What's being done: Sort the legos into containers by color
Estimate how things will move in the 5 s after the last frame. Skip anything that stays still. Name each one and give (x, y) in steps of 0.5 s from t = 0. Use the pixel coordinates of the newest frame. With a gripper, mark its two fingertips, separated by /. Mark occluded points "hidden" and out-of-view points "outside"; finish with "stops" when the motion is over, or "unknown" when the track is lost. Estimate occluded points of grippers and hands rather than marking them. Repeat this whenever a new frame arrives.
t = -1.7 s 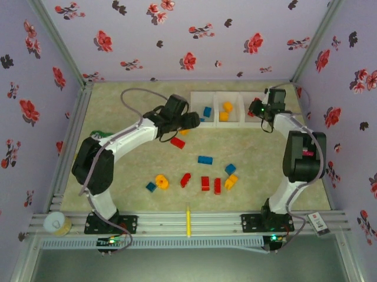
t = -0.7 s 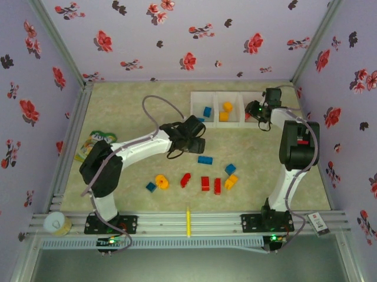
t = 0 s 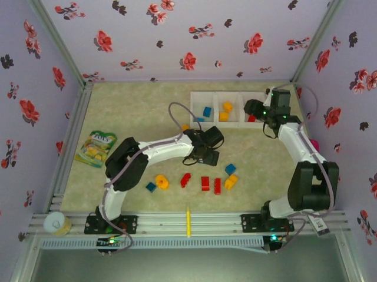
long blue brick: (205, 160) hidden hidden hidden hidden hidden hidden hidden hidden hidden (204, 114)
robot's left gripper: (195, 156)/(212, 160) (197, 158)/(213, 162) (200, 157)/(213, 161) (196, 127)/(208, 130) (195, 117)/(206, 121) (199, 109)/(211, 113) (198, 109)/(209, 113) (197, 108)/(210, 112) (197, 107)/(211, 112) (190, 103)/(205, 108) (177, 115)/(192, 120)
robot's right gripper: (248, 106)/(258, 111) (243, 117)/(256, 121) (243, 120)/(255, 124) (236, 135)/(248, 138) (228, 150)/(241, 151) (226, 158)/(239, 159) (225, 163)/(238, 163) (222, 167)/(236, 167) (222, 169)/(235, 169) (226, 168)/(234, 168) (223, 153)/(229, 153)

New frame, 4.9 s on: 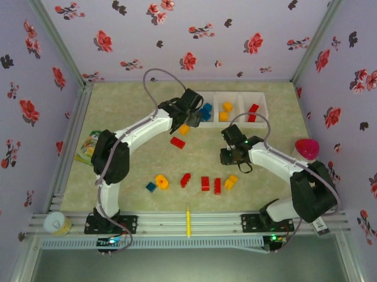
robot's left gripper: (180, 112)/(195, 117) (166, 122)/(182, 126) (157, 133)/(174, 136) (156, 140)/(173, 144) (155, 145)/(172, 148) (151, 171)/(169, 172) (152, 181)/(170, 183) (157, 179)/(173, 183) (160, 177)/(176, 181) (160, 171)/(178, 174) (160, 175)/(175, 177)
robot's right gripper: (225, 159)/(231, 159) (214, 124)/(220, 124) (203, 108)/(208, 108) (200, 107)/(206, 107) (199, 108)/(206, 107) (203, 114)/(213, 112) (205, 119)/(217, 117) (206, 119)/(218, 116) stops

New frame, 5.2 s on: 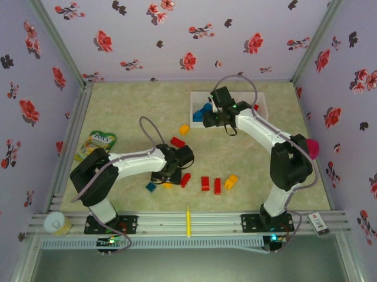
round yellow brick: (166, 182) (167, 181) (176, 157) (192, 128) hidden hidden (231, 110) (233, 117) stops
robot's left gripper: (159, 178)/(174, 180) (162, 178)/(172, 180) (171, 153)/(180, 155) (192, 119)/(201, 122) (211, 107)/(220, 109) (221, 106)/(229, 107) (223, 104)/(234, 106) (218, 97)/(232, 101) (207, 99)/(223, 103) (204, 108)/(220, 113) (201, 111)/(216, 116)
robot's right gripper: (208, 121)/(220, 119) (208, 121)/(221, 119) (220, 118)/(233, 117) (236, 124)/(249, 126) (242, 131)/(256, 133) (242, 139)/(255, 142) (236, 152)/(250, 155) (232, 164)/(247, 168) (228, 170)/(241, 178) (229, 173)/(240, 182) (228, 173)/(237, 180)

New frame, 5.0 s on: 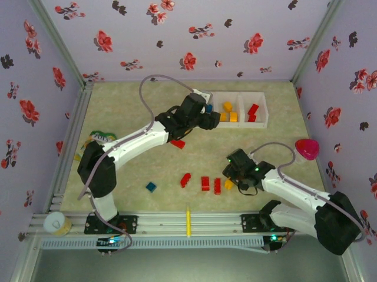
square yellow brick: (233, 179) (233, 178) hidden hidden (226, 106) stops
robot's left gripper: (201, 111)/(217, 116) (198, 113)/(214, 117) (193, 114)/(209, 119) (181, 126)/(197, 129) (176, 131)/(192, 134) (174, 133)/(190, 137) (165, 138)/(181, 141) (156, 151)/(172, 155) (145, 158)/(162, 160) (141, 158)/(157, 157) (140, 157)/(157, 156)
robot's right gripper: (228, 173)/(237, 180) (229, 174)/(234, 179) (235, 152)/(240, 156) (230, 111)/(236, 113) (224, 101)/(230, 103) (223, 100)/(231, 102) (221, 118)/(231, 119) (201, 153)/(212, 152) (188, 164)/(200, 162) (178, 149)/(190, 144) (177, 147)/(188, 140)

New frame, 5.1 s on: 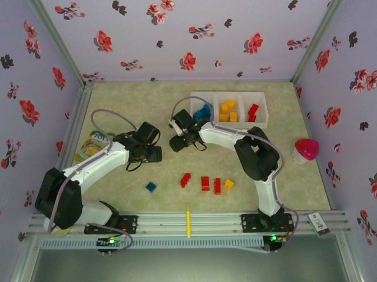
long red brick: hidden (177, 142) hidden hidden hidden hidden hidden hidden (250, 116) stops
long red brick: (253, 110) (253, 110) (253, 110) (253, 110) hidden (253, 110) (253, 111) (255, 114) (258, 118) stops
red brick: (252, 118) (252, 118) (252, 118) (252, 118) (252, 118) (252, 118) (251, 118) (252, 121) (253, 126) stops
robot's left gripper: (140, 157)/(156, 156) (140, 157)/(156, 156) (140, 156)/(156, 155) (161, 126)/(176, 126) (176, 114)/(190, 117) (179, 119)/(192, 123) (179, 121)/(191, 125) (179, 125)/(189, 128) (179, 127)/(188, 130) (178, 129)/(185, 131) (176, 128)/(182, 130)
robot's right gripper: (175, 146)/(186, 139) (175, 145)/(182, 140) (179, 142)/(184, 139) (207, 119)/(212, 118) (249, 106)/(255, 107) (250, 107)/(255, 108) (247, 109)/(256, 110) (251, 109)/(261, 111) stops

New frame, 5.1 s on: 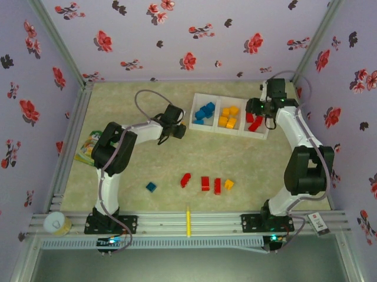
square yellow brick: (183, 126) (185, 119) (199, 111) (215, 107) (229, 109) (234, 107) stops
robot's left gripper: (176, 128)/(182, 130) (174, 121)/(179, 123) (185, 116)/(190, 119) (211, 110)/(216, 113) (225, 115)/(230, 118) (230, 104)/(239, 109) (205, 105)/(216, 110) (183, 115)/(196, 120) (178, 115)/(191, 119) stops
robot's right gripper: (250, 108)/(260, 110) (249, 108)/(259, 111) (251, 114)/(261, 117) (253, 125)/(264, 128) (248, 137)/(258, 140) (237, 151)/(248, 153) (218, 167)/(230, 167) (198, 177)/(209, 175) (197, 180)/(208, 178) (199, 181)/(210, 180) (200, 182)/(208, 182)

